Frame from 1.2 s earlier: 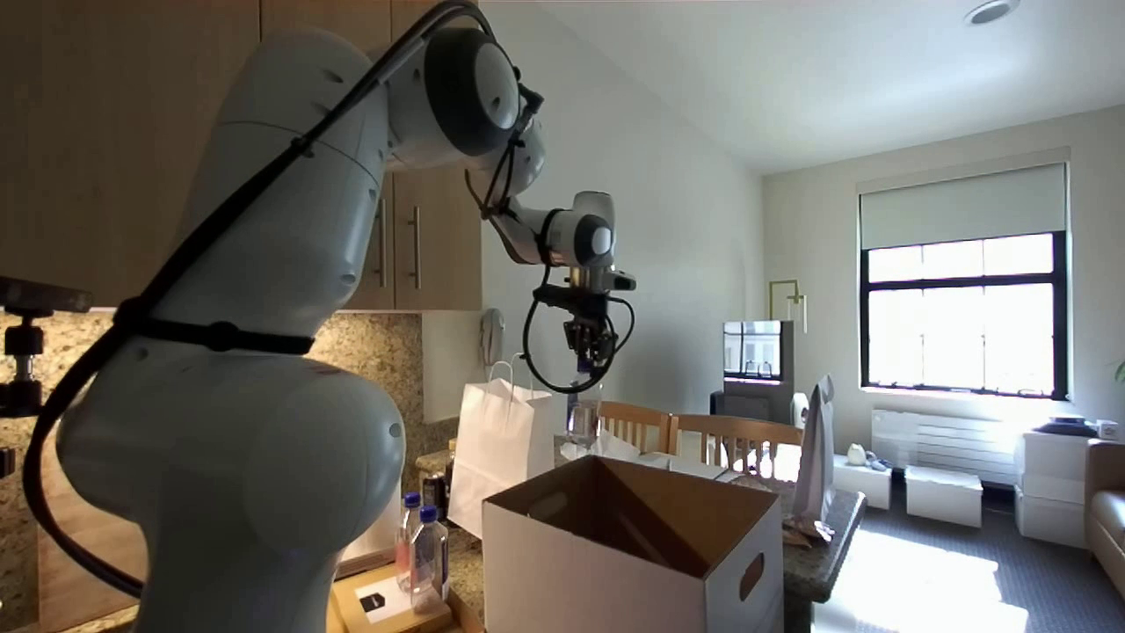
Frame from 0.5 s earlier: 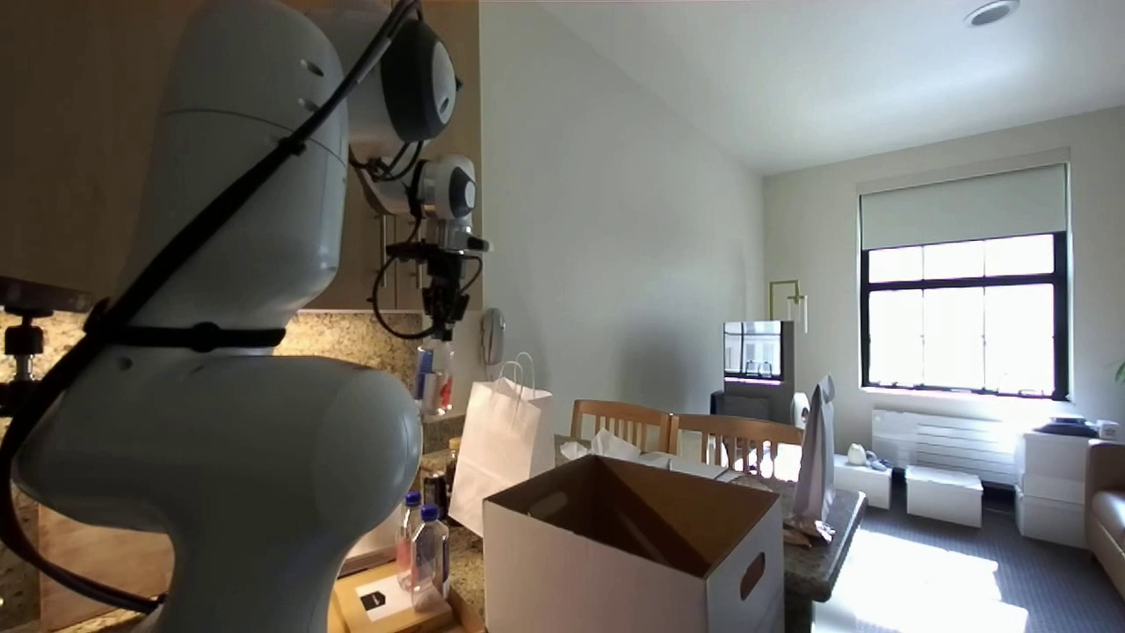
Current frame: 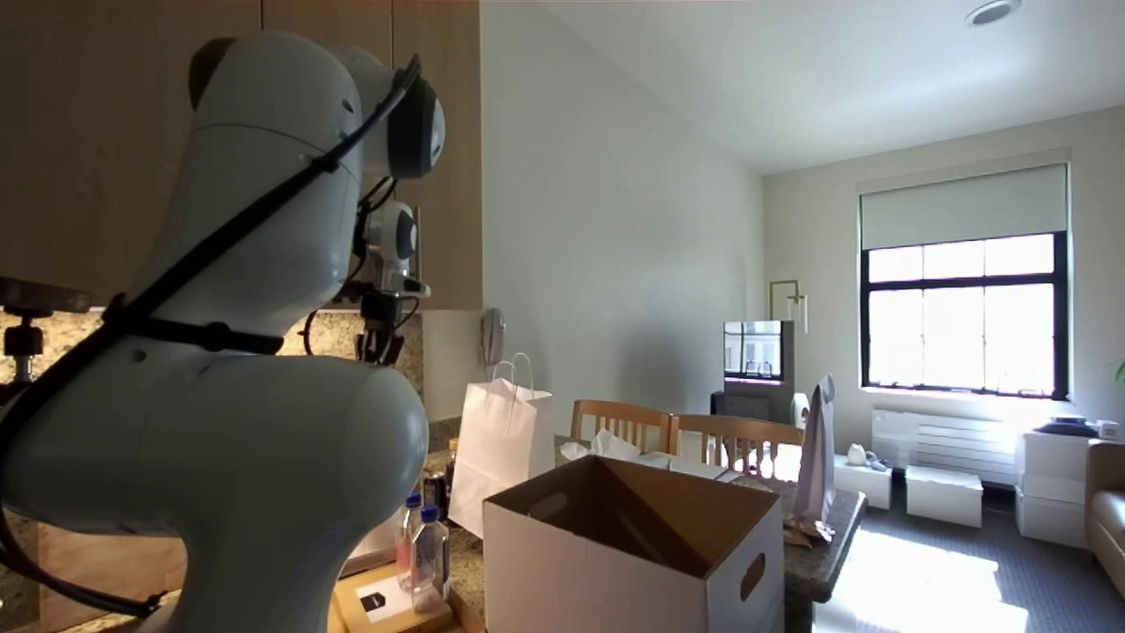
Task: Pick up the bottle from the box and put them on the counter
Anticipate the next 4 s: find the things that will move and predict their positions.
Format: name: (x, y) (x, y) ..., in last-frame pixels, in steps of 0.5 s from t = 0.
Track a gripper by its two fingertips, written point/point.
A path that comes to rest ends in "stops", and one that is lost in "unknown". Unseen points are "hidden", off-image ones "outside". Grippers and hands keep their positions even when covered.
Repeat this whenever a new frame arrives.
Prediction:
clear water bottle with blue cap: hidden hidden (383, 500) (374, 529) (371, 544) stops
gripper: (378, 385)/(369, 384) (377, 444)/(366, 442) (360, 483)/(348, 480) (367, 494)/(355, 490) (383, 504)/(371, 502) (389, 504)/(371, 502) (401, 455)/(370, 451) (426, 376)/(401, 371) (499, 357)/(479, 356)

